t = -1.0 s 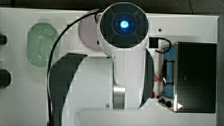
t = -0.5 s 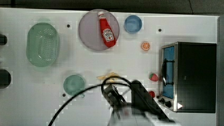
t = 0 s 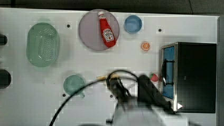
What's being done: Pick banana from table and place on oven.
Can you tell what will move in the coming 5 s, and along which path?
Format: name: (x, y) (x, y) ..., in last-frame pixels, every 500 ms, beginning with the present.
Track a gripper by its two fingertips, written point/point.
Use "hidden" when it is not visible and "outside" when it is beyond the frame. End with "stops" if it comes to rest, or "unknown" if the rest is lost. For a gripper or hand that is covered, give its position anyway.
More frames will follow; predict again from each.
yellow peeled banana: (109, 78) (109, 78) (109, 78) hidden hidden hidden hidden (124, 66) (156, 63) (189, 72) (196, 79)
gripper: (135, 106)/(118, 83) (125, 89)/(113, 74) (120, 82)/(109, 70) (117, 82)/(107, 71) (110, 84)/(103, 76) (109, 82)/(105, 78) (112, 73)/(108, 68) (123, 74)/(117, 67) (159, 74)/(154, 65) (195, 80)/(189, 74) (205, 87)/(198, 83)

